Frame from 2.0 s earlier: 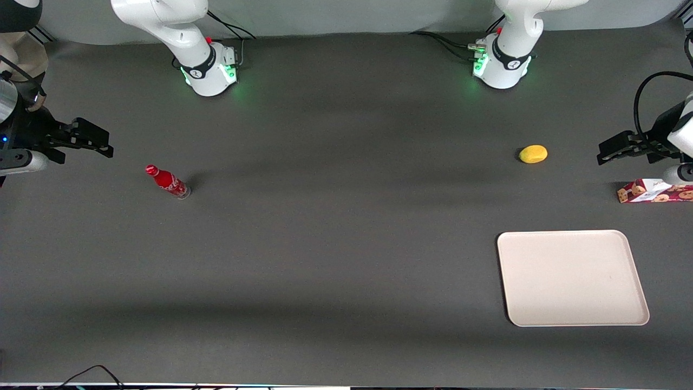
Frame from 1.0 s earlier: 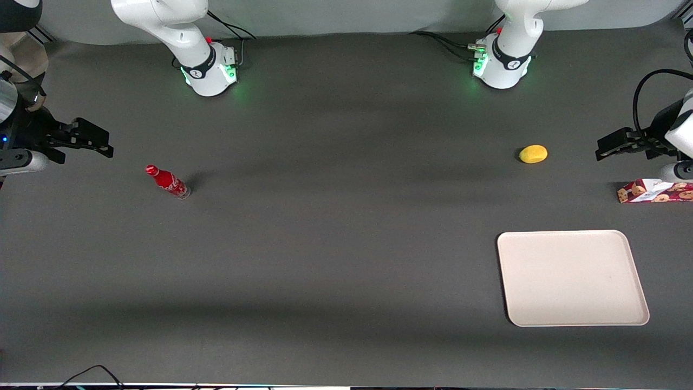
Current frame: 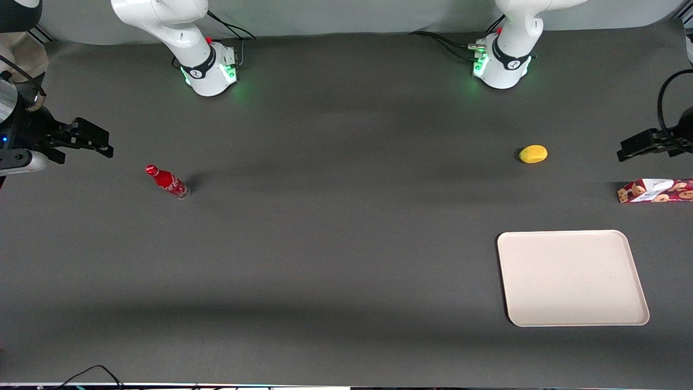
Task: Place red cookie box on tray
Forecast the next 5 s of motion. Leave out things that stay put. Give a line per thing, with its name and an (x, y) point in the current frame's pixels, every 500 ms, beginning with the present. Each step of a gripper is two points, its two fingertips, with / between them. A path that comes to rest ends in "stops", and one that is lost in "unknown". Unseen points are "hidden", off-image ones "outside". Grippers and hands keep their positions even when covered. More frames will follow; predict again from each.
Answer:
gripper: (622, 159)/(667, 155) (683, 159)/outside outside outside outside outside/(692, 149) (686, 184)/(676, 158) (687, 190)/(676, 164) (674, 193)/(665, 167) (671, 196)/(663, 172) (665, 189)/(664, 185)

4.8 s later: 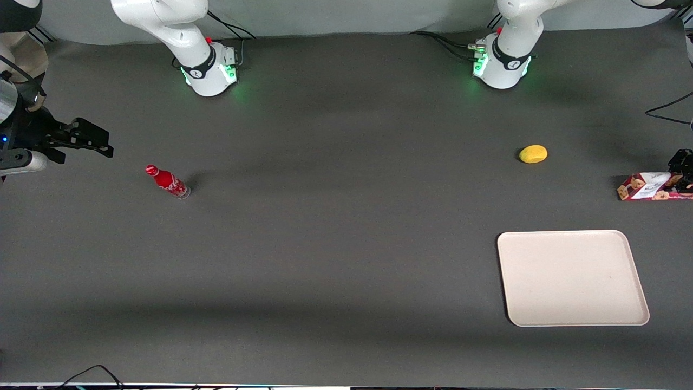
red cookie box: (659, 186) (673, 178) (686, 170) (691, 161) (692, 151) (690, 188) (667, 230) (651, 248) (637, 262) (630, 272) (630, 272)
gripper: (666, 192)/(662, 180) (667, 190)/(667, 188) outside outside outside outside (662, 233)/(664, 233) (643, 261)/(646, 261) (626, 270)/(629, 270) (619, 273)/(633, 273) (647, 268)/(685, 266)

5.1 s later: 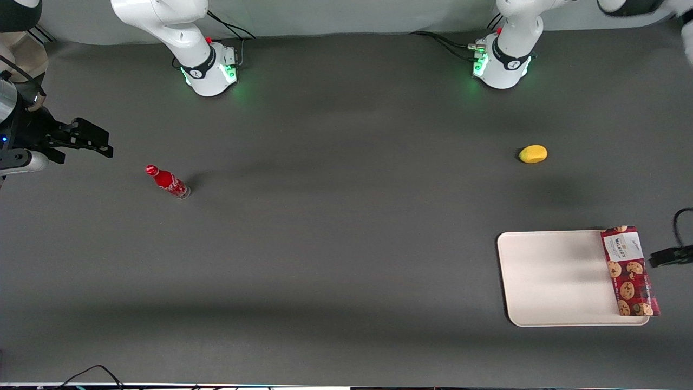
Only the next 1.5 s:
gripper: (652, 263)/(691, 261) (654, 184)/outside (604, 138)/(653, 137) (594, 123)/(641, 124)

